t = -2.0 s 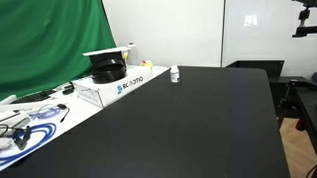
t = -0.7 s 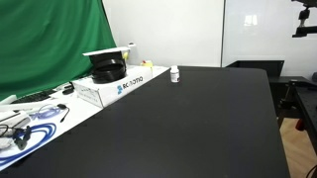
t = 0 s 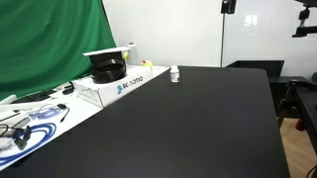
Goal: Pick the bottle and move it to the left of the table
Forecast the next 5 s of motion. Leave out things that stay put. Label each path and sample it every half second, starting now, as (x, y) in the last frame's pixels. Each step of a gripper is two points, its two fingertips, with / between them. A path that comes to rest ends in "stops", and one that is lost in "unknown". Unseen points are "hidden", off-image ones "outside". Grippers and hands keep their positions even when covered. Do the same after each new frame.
white pill bottle: (175, 74) (175, 74) (175, 74) (175, 74) (175, 74) (175, 74) (175, 74) (175, 74) (175, 74) (174, 74) (172, 65)
gripper: (230, 14)/(225, 13) (206, 16)/(196, 17) (203, 18)/(194, 19) (193, 24)/(183, 26) (185, 33)/(174, 36) (182, 47)/(173, 51) (178, 57)/(169, 61) (179, 60)/(171, 65) (179, 65)/(171, 69) (176, 68)/(172, 70) (174, 59)/(169, 61)

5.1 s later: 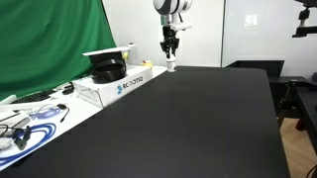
white pill bottle: (171, 63) (174, 55) (188, 64) (210, 75) (237, 88) (238, 87) (238, 88) (235, 88) (232, 90) (232, 93) (232, 93)
gripper: (173, 56)/(169, 58) (175, 48)/(170, 49) (189, 55)/(185, 57) (211, 65)/(209, 68) (238, 77)/(238, 81) (239, 75)/(238, 79) (239, 75)/(238, 79) (235, 75)/(234, 79) (234, 79)/(232, 83) (234, 83)/(233, 87) (236, 80)/(234, 86)

